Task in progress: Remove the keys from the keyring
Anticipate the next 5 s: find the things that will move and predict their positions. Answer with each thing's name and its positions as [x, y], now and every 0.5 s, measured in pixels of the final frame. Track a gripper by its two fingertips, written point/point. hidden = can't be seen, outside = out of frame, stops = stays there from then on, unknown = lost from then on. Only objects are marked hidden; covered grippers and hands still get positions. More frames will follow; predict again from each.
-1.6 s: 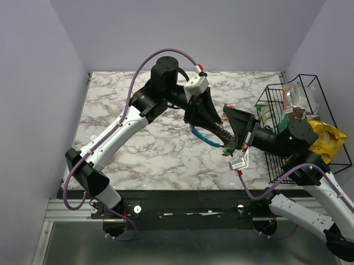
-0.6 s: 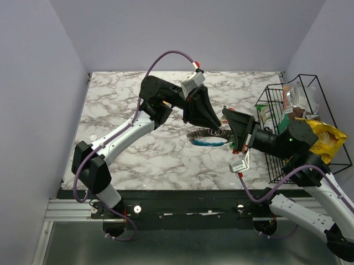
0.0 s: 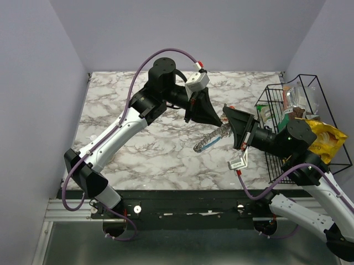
metal keyring holder with blue handle: [213, 138] [212, 138] [210, 139] [209, 141] [210, 144] [202, 143] [201, 139] [207, 141] [210, 144] [214, 142] [215, 139]
key with red tag: [228, 112] [230, 114] [228, 115] [221, 114] [212, 123] [217, 120] [219, 119] [220, 118] [221, 118] [222, 118] [227, 118]
robot's left gripper: [222, 124]/[222, 124] [217, 123]/[217, 123] [217, 125]/[217, 125] [216, 125]/[216, 125] [211, 112]/[211, 112] [208, 108]/[207, 114] [206, 116]/[204, 125] [215, 120]/[213, 129] [214, 129]/[213, 131] [215, 129]/[215, 129] [213, 124]/[213, 124]
robot's right gripper: [223, 108]/[223, 108] [226, 109]/[226, 109] [222, 115]/[222, 115] [215, 109]/[215, 109] [207, 120]/[207, 120] [212, 116]/[212, 116] [214, 116]/[214, 116] [214, 115]/[214, 115] [216, 113]/[216, 113] [217, 113]/[217, 113] [225, 113]/[225, 113]

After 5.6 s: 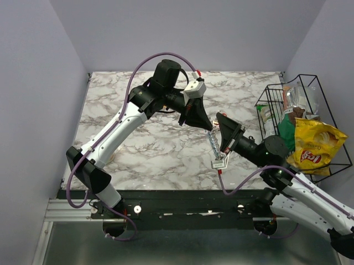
metal keyring holder with blue handle: [214, 144] [214, 144] [210, 140] [209, 141] [209, 148] [207, 144] [206, 143] [203, 143] [205, 142] [208, 141] [209, 143]
robot's left gripper: [213, 129]/[213, 129] [213, 124]/[213, 124] [216, 116]/[216, 116] [204, 110]/[204, 110] [200, 104]/[199, 107] [211, 122]/[210, 130] [213, 129]/[211, 138] [215, 123]/[214, 133] [217, 126]/[215, 135] [218, 128]/[217, 133] [218, 132]/[218, 132]

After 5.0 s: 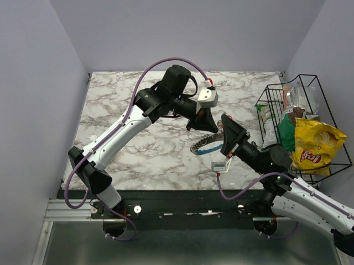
metal keyring holder with blue handle: [209, 143] [212, 140] [214, 142] [205, 141] [212, 140] [214, 139] [208, 138] [209, 132] [210, 130] [211, 132] [212, 133]
key with red tag: [226, 120] [232, 119] [230, 122] [224, 122] [228, 118] [229, 117] [228, 117] [230, 115] stops
robot's left gripper: [218, 132]/[218, 132] [215, 124]/[215, 124] [216, 123]/[216, 123] [216, 125]/[216, 125] [215, 124]/[215, 124] [214, 125]/[214, 125] [212, 123]/[210, 127] [211, 116]/[210, 124] [219, 114]/[217, 124] [224, 115]/[222, 125] [225, 123]/[223, 129]
robot's right gripper: [222, 115]/[222, 115] [229, 114]/[229, 114] [226, 116]/[226, 116] [215, 119]/[215, 119] [226, 112]/[226, 112] [227, 111]/[227, 111] [225, 111]/[225, 111] [228, 110]/[228, 110] stops

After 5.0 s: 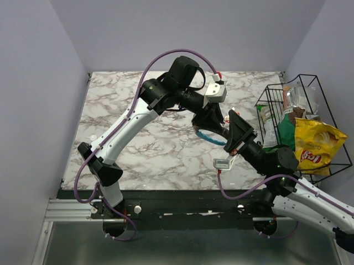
metal keyring holder with blue handle: [212, 133] [217, 128] [218, 125] [219, 124] [216, 124] [214, 131] [218, 130] [218, 127] [218, 129] [218, 132] [210, 135]
robot's left gripper: [225, 124]/[223, 129] [225, 126]/[225, 126] [225, 125]/[225, 125] [223, 120]/[223, 120] [221, 115]/[221, 115] [219, 116]/[219, 116] [218, 118]/[216, 123] [218, 112]/[215, 121] [223, 102]/[219, 114] [226, 110]/[220, 120] [227, 117]/[223, 120]
robot's right gripper: [230, 111]/[230, 111] [231, 111]/[231, 111] [232, 110]/[232, 110] [234, 110]/[234, 110] [231, 118]/[231, 118] [223, 117]/[223, 117] [230, 106]/[230, 106] stops

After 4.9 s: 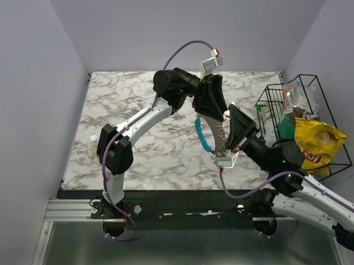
metal keyring holder with blue handle: [211, 134] [207, 139] [202, 140] [202, 141] [202, 141] [201, 142] [201, 142] [199, 141] [193, 134] [197, 126] [214, 119]
key with red tag: [232, 111] [228, 114] [225, 115] [224, 116] [224, 115] [224, 116] [223, 116] [222, 114] [217, 108] [220, 105] [231, 108]
robot's left gripper: [230, 115]/[225, 119] [222, 123]/[219, 125] [220, 127]/[216, 129] [219, 128]/[216, 130] [219, 128]/[216, 130] [217, 129]/[215, 130] [217, 129]/[215, 130] [215, 129]/[214, 129] [205, 119]/[204, 120] [194, 112]/[193, 113] [168, 92]/[168, 92]
robot's right gripper: [230, 104]/[230, 104] [225, 108]/[225, 108] [222, 109]/[222, 109] [222, 110]/[222, 110] [222, 109]/[222, 109] [223, 109]/[223, 109] [222, 109]/[222, 109] [220, 109]/[220, 109] [216, 100]/[216, 100] [216, 95]/[216, 95] [231, 102]/[231, 102]

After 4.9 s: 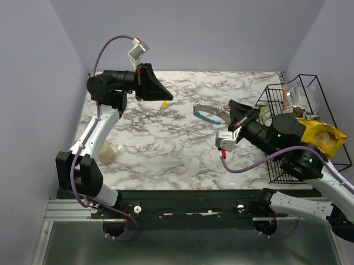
metal keyring holder with blue handle: [212, 114] [221, 132] [216, 148] [212, 145] [211, 147] [214, 150] [217, 151] [218, 149] [213, 145] [192, 146] [179, 157]
key with red tag: [228, 108] [239, 108] [231, 130] [227, 132] [225, 132] [223, 130] [223, 127] [225, 125] [229, 122] hidden hidden
robot's left gripper: [173, 96]/[173, 96] [160, 71]/[160, 72] [179, 98]/[181, 107] [203, 111]/[201, 122] [220, 121]/[215, 134] [222, 127]/[216, 138] [222, 135]/[220, 139] [221, 136]/[221, 136] [220, 134]/[220, 134] [193, 128]/[193, 128] [183, 146]/[183, 147]
robot's right gripper: [229, 102]/[229, 102] [239, 105]/[239, 105] [229, 126]/[229, 126] [225, 130]/[225, 130] [223, 130]/[223, 130] [224, 125]/[224, 125] [224, 122]/[224, 122] [226, 121]/[226, 121] [238, 123]/[238, 123] [232, 106]/[232, 106] [217, 109]/[217, 109]

